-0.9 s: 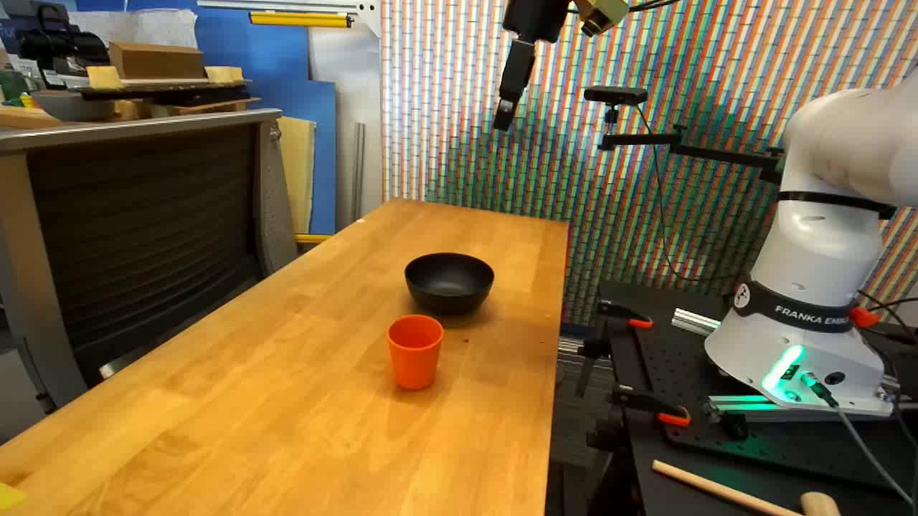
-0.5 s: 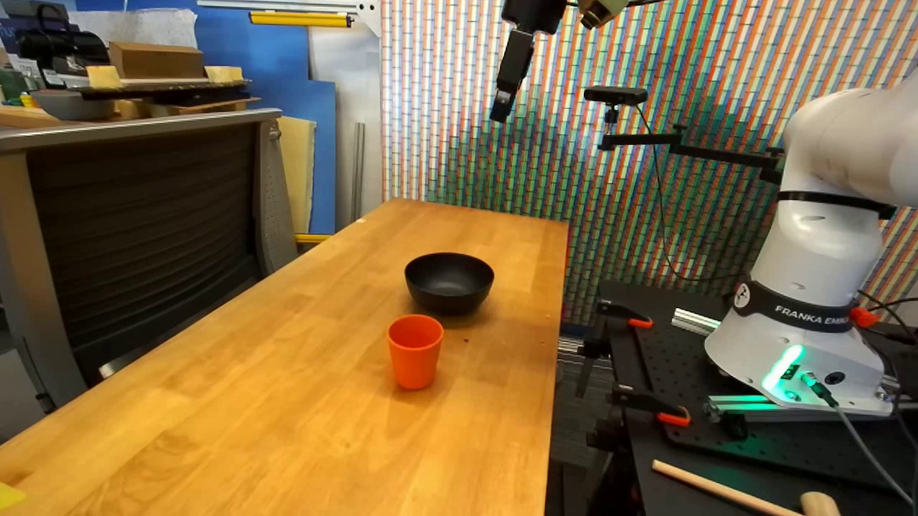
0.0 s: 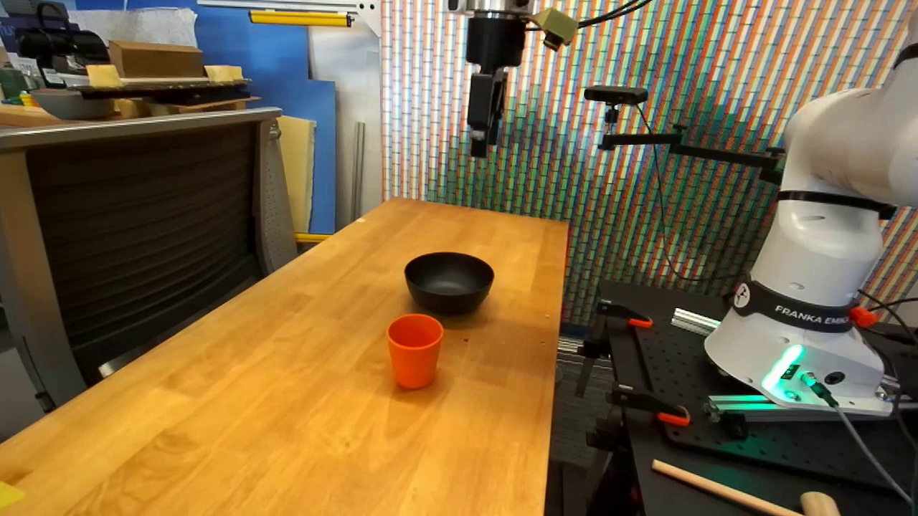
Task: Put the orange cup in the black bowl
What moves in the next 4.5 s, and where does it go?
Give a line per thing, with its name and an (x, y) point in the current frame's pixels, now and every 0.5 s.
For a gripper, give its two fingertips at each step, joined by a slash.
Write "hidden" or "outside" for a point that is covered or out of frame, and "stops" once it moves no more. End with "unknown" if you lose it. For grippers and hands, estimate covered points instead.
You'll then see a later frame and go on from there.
orange cup: (415, 351) (415, 351) (415, 351) (415, 351) (415, 351) (409, 348) (400, 282) (453, 237) (450, 255) (445, 277)
black robot gripper: (478, 155)/(491, 142) (407, 217)/(420, 201) (380, 298)/(393, 278) (394, 313)/(403, 298) (407, 327)/(412, 318) (412, 333)/(415, 329) (409, 271)/(412, 267) (463, 225)/(467, 222) (460, 244)/(465, 241) (455, 265)/(460, 262)

